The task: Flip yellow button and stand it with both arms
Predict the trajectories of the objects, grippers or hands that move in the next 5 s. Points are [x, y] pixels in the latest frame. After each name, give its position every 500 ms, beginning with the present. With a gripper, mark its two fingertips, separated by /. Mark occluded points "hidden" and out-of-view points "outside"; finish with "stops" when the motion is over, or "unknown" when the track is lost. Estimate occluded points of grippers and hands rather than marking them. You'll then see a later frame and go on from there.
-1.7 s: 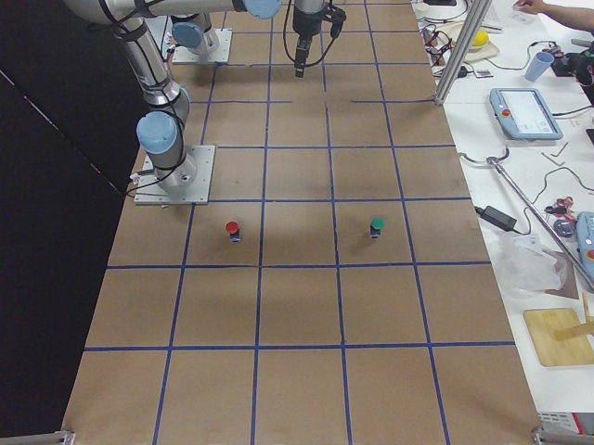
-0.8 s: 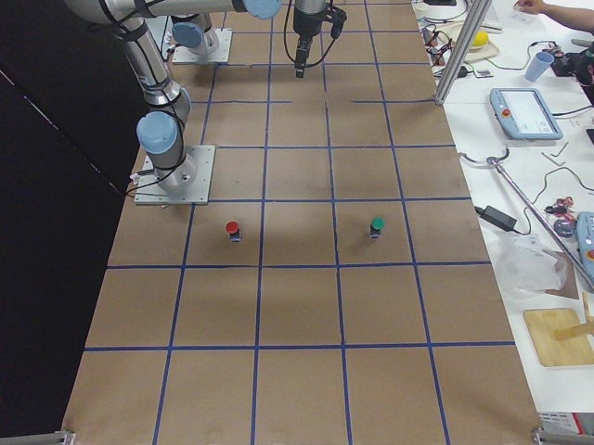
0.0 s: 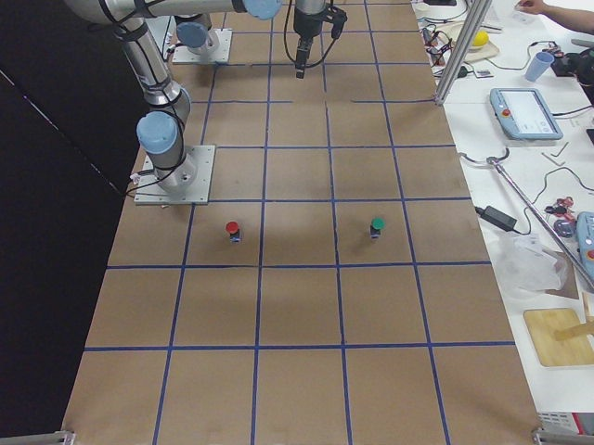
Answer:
robot's left gripper: outside outside outside outside outside [311, 2]/[297, 5] [310, 5]/[297, 9] [309, 7]/[302, 9] [310, 6]/[304, 8] [306, 18]/[300, 17] [299, 24]/[295, 18]

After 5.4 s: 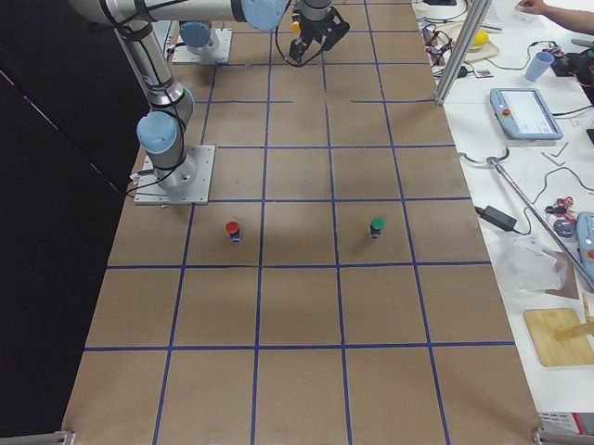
robot's left gripper: [302, 22]/[299, 13] [307, 18]/[303, 8] [306, 17]/[302, 7] [307, 16]/[304, 6] [309, 15]/[306, 4] [309, 15]/[305, 4] [308, 14]/[305, 3] [308, 14]/[304, 4] [309, 16]/[304, 1] [310, 19]/outside [308, 21]/[302, 0]
robot's right gripper: [320, 41]/[299, 58] [328, 18]/[302, 31] [325, 15]/[299, 27] [320, 18]/[294, 28] [318, 14]/[292, 24] [318, 14]/[293, 24] [315, 16]/[296, 23] [311, 18]/[300, 22] [312, 18]/[301, 23] [317, 32]/[306, 37] [314, 68]/[307, 78]

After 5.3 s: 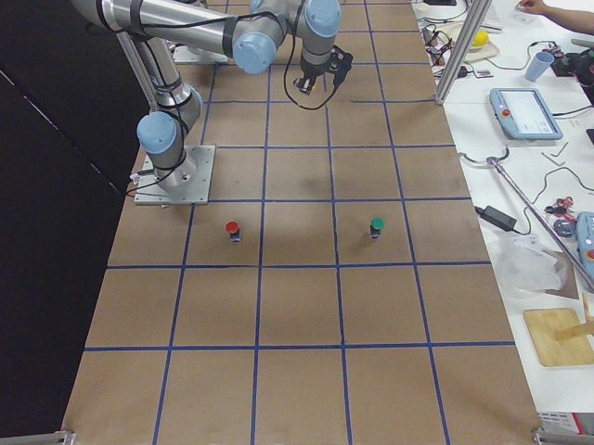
yellow push button: [304, 85] [307, 124] [310, 162] [312, 187] [313, 209] [314, 224] stops
robot's left gripper: [307, 19]/[303, 1] [308, 17]/[305, 10] outside/[310, 3] outside outside stops
robot's right gripper: [311, 88]/[307, 99] [314, 128]/[317, 139] [314, 162]/[322, 170] [315, 194]/[324, 200] [315, 211]/[325, 216] [314, 213]/[324, 218] [313, 215]/[323, 219] [304, 211]/[325, 222] [304, 203]/[323, 220] [309, 165]/[322, 187] [317, 112]/[317, 136]

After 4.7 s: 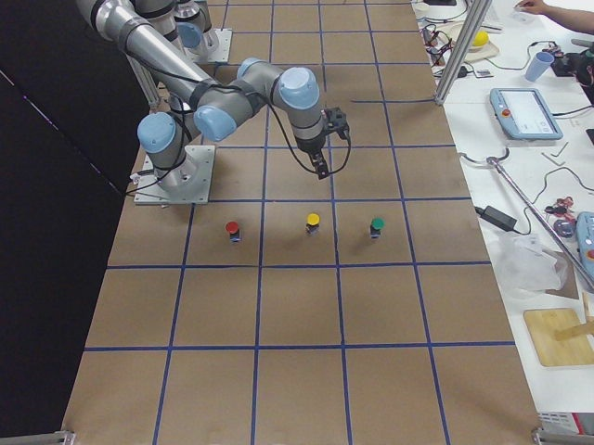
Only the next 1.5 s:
robot's right gripper: [313, 143]/[321, 167] [317, 95]/[313, 116] [305, 61]/[297, 78] [299, 59]/[291, 75]

